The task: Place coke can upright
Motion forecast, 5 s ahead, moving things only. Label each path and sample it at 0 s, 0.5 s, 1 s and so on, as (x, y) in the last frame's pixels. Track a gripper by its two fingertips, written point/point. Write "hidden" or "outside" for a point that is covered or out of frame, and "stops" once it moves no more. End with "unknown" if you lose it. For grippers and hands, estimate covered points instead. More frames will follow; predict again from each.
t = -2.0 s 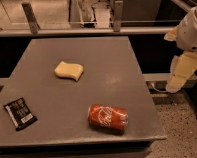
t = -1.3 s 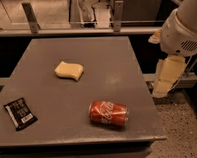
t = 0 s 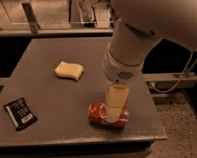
red Coca-Cola can: (108, 115) (108, 116) (108, 114) (108, 115) (108, 116) (109, 114) (111, 111) (111, 97) (106, 83) (104, 76) (105, 75)
robot gripper: (112, 120)/(104, 64) (101, 131)/(98, 79) (94, 139)/(94, 87) (90, 140)/(91, 95) (89, 131)/(90, 107) (91, 127)/(92, 104) (92, 123)/(93, 102) (90, 105)/(88, 86) (87, 88)/(84, 71) (87, 78)/(83, 61) (88, 75)/(85, 58)

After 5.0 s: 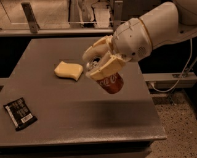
red Coca-Cola can: (105, 75) (99, 82) (94, 82) (98, 83) (103, 83) (106, 84) (108, 88) (108, 89) (107, 90) (107, 90) (107, 91)
robot gripper: (88, 75)/(85, 58) (87, 79)/(85, 62) (88, 76)/(87, 59) (92, 76)/(92, 60) (97, 77)/(97, 61) (100, 79)/(100, 63) (100, 84)/(101, 67) (100, 87)/(101, 69) (100, 88)/(101, 70) stops

